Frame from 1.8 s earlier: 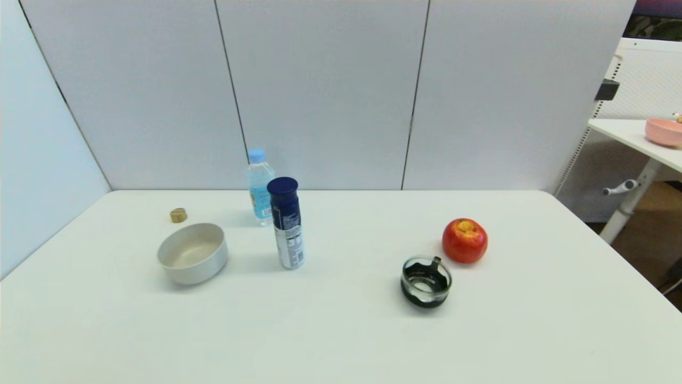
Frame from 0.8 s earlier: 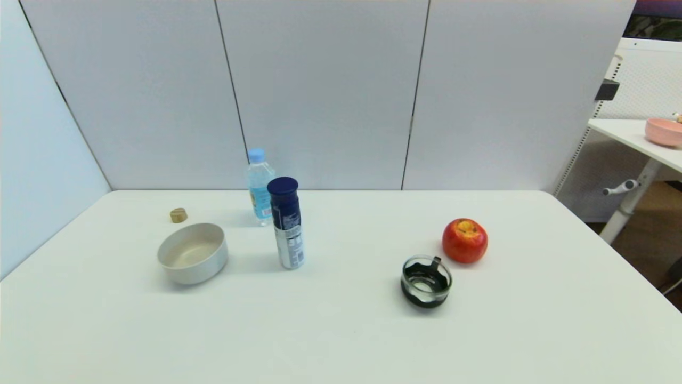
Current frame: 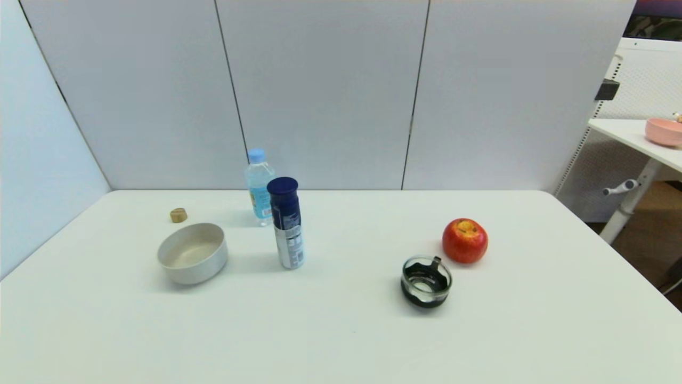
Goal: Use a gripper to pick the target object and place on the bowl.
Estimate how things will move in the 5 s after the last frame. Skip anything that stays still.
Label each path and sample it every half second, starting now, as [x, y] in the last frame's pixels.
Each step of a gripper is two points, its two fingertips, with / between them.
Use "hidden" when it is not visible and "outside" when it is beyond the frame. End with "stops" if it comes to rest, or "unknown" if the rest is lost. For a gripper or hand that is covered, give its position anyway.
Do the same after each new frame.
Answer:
robot's left gripper: outside [56, 39]/[120, 37] [132, 159]/[179, 158] [143, 203]/[188, 201] [150, 208]/[191, 208] [155, 210]/[195, 210] [163, 207]/[202, 209] stops

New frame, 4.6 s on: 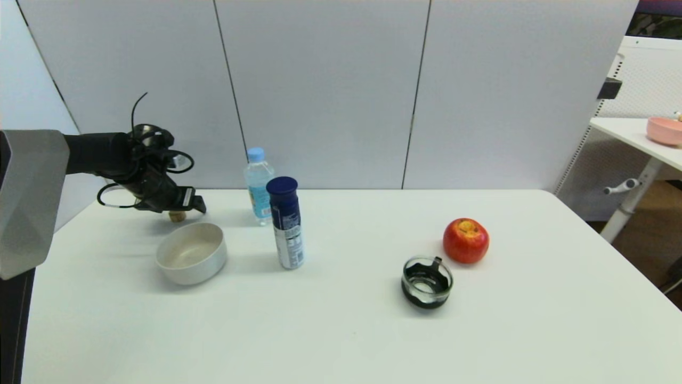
small tan wooden block: [178, 214] [178, 214] [178, 214] [178, 214] [178, 214] [178, 214] [178, 214] [178, 214] [178, 214] [163, 187] [154, 179]
robot's left gripper: [166, 208]/[205, 210] [163, 211]/[202, 212] [159, 210]/[198, 212] [163, 212]/[202, 209] [163, 212]/[202, 209] [161, 213]/[201, 210] [162, 214]/[202, 211] [170, 216]/[197, 214] [177, 215]/[188, 214] [167, 190]/[179, 190] [141, 146]/[155, 145]

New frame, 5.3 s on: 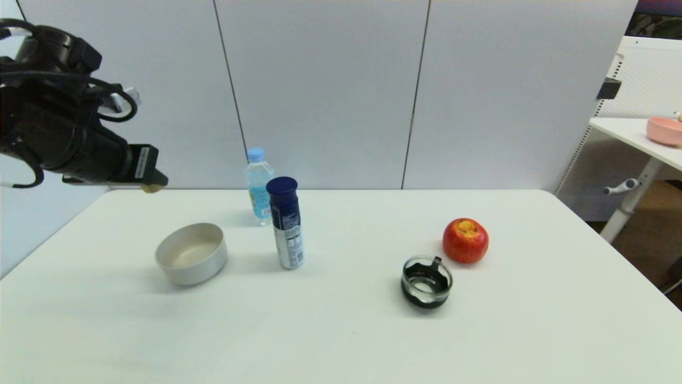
small tan wooden block: [151, 183] [168, 231] [184, 239] [196, 257] stops
robot's left gripper: [149, 180]/[164, 180] [165, 229]/[180, 231] [183, 235]/[196, 236] [179, 221]/[209, 226] [148, 138]/[196, 146] [16, 82]/[88, 88] outside outside stops

